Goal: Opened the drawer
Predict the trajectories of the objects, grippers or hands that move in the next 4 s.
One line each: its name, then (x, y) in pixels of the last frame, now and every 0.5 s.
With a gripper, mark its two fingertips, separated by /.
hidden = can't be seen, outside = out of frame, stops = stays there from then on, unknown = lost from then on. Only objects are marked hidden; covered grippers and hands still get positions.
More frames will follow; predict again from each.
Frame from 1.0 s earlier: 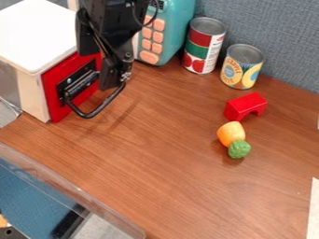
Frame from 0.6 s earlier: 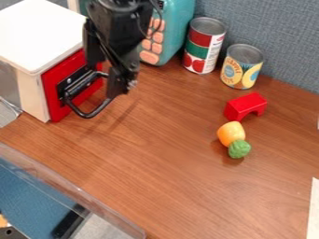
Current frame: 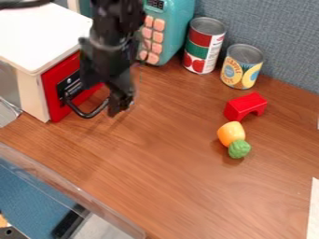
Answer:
wooden drawer with red front and black handle: (54, 75) (54, 75) (54, 75) (53, 73) (64, 76) (83, 85) (94, 89) (102, 93) (108, 97)
red toy strawberry: hidden hidden hidden hidden hidden (70, 80) (82, 85) (90, 89) (97, 93)
blue cloth: hidden hidden hidden hidden hidden (76, 67) (86, 70) (93, 73) (100, 77)
black robot gripper: (85, 88)/(112, 116) (77, 99)/(104, 125) (71, 98)/(101, 119) (90, 97)/(106, 110) (113, 108)/(121, 113) (137, 117)/(144, 122) (151, 119)/(159, 124) (160, 123)/(168, 128) (166, 130)/(175, 135)

